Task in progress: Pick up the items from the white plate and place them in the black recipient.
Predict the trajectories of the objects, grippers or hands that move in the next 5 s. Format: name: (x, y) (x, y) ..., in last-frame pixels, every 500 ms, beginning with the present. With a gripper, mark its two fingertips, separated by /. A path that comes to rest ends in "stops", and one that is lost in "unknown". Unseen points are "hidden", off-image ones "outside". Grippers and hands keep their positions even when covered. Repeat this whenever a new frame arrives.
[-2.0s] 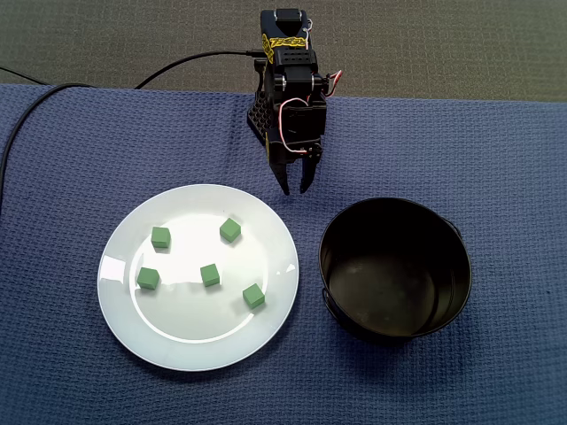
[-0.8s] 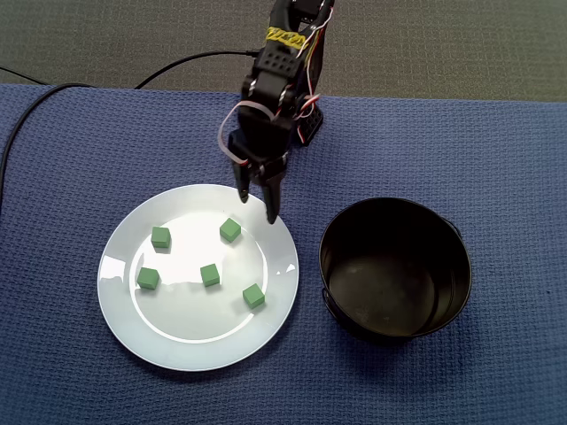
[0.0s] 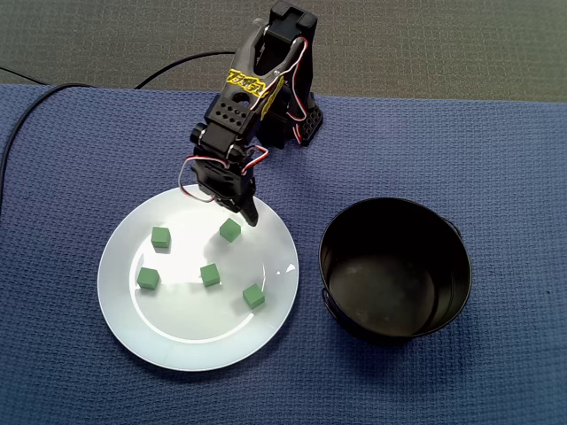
green cube: (230, 230) (229, 231) (229, 231) (225, 228) (215, 216) (337, 236) (387, 268) (377, 291) stops
gripper: (222, 207)/(237, 222) (212, 224)/(226, 237) (214, 225)/(225, 234) (218, 224)/(220, 226) (210, 211)/(211, 213) (351, 199)/(354, 199) (379, 265)/(382, 266) (350, 243)/(375, 263) (263, 245)/(279, 275) (255, 275)/(274, 302) (242, 287)/(257, 310)

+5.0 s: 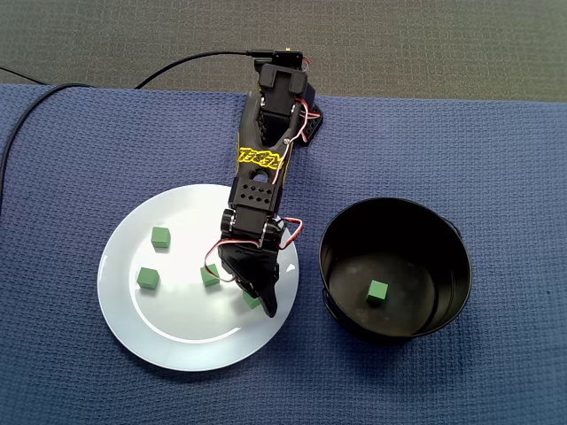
green cube: (253, 296) hidden (274, 235) (393, 271) (424, 297) stops
green cube: (210, 274) (210, 274) (210, 274) (210, 274) (210, 274) (210, 274) (210, 274) (196, 264) (183, 254) (256, 251) (417, 262)
gripper: (242, 287)/(257, 310) (242, 290)/(244, 293) (259, 236)/(260, 238) (382, 274)/(384, 276) (363, 264)/(392, 281) (205, 221)/(209, 250) (202, 255)/(205, 283) (202, 263)/(206, 282) (201, 264)/(202, 267) (233, 211)/(234, 212) (407, 272)/(410, 273)

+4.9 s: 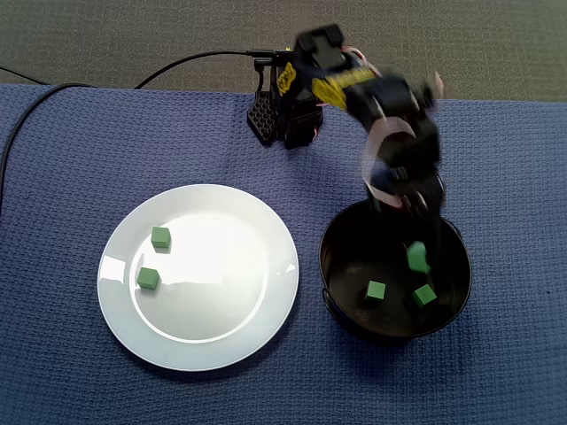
green cube: (419, 257) (411, 281) (406, 296) (406, 296) (406, 296) (406, 296) (406, 296) (406, 296) (406, 296) (407, 294) (408, 292)
green cube: (160, 237) (160, 237) (160, 237) (160, 237) (159, 237) (154, 237) (150, 234) (178, 231) (353, 248) (392, 282) (388, 320)
gripper: (407, 258)/(410, 259) (388, 271)/(424, 289) (208, 206)/(253, 221) (128, 210)/(167, 227) (138, 225)/(170, 239) (138, 240)/(161, 250) (142, 237)/(144, 238) (136, 226)/(138, 228) (377, 243)/(379, 243) (387, 261)/(407, 270) (221, 234)/(268, 251)

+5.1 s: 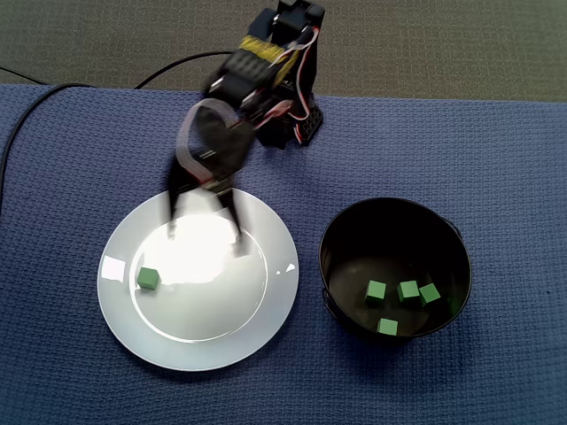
green cube: (148, 278) (148, 278) (148, 278) (146, 277) (135, 270) (151, 256) (284, 224) (376, 249) (388, 271) (385, 278) (385, 278)
gripper: (172, 241)/(219, 263) (131, 263)/(172, 284) (110, 266)/(145, 292) (110, 273)/(135, 294) (120, 274)/(123, 276) (103, 258)/(104, 261) (254, 230)/(255, 231) (393, 256)/(395, 257) (375, 253)/(402, 269) (300, 219)/(321, 220) (290, 221)/(290, 221)

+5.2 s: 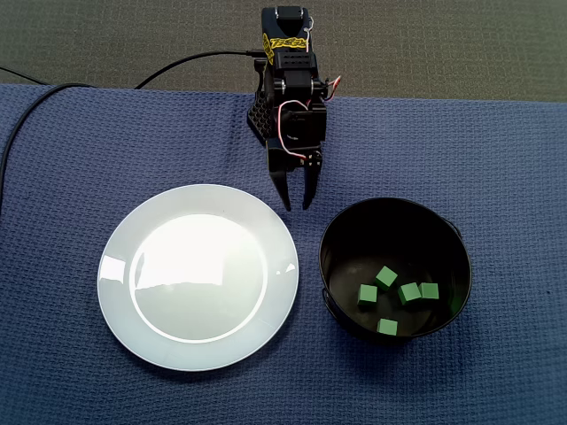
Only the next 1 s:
gripper: (289, 212)/(289, 212) (286, 187)/(286, 187) (285, 187)/(288, 188)

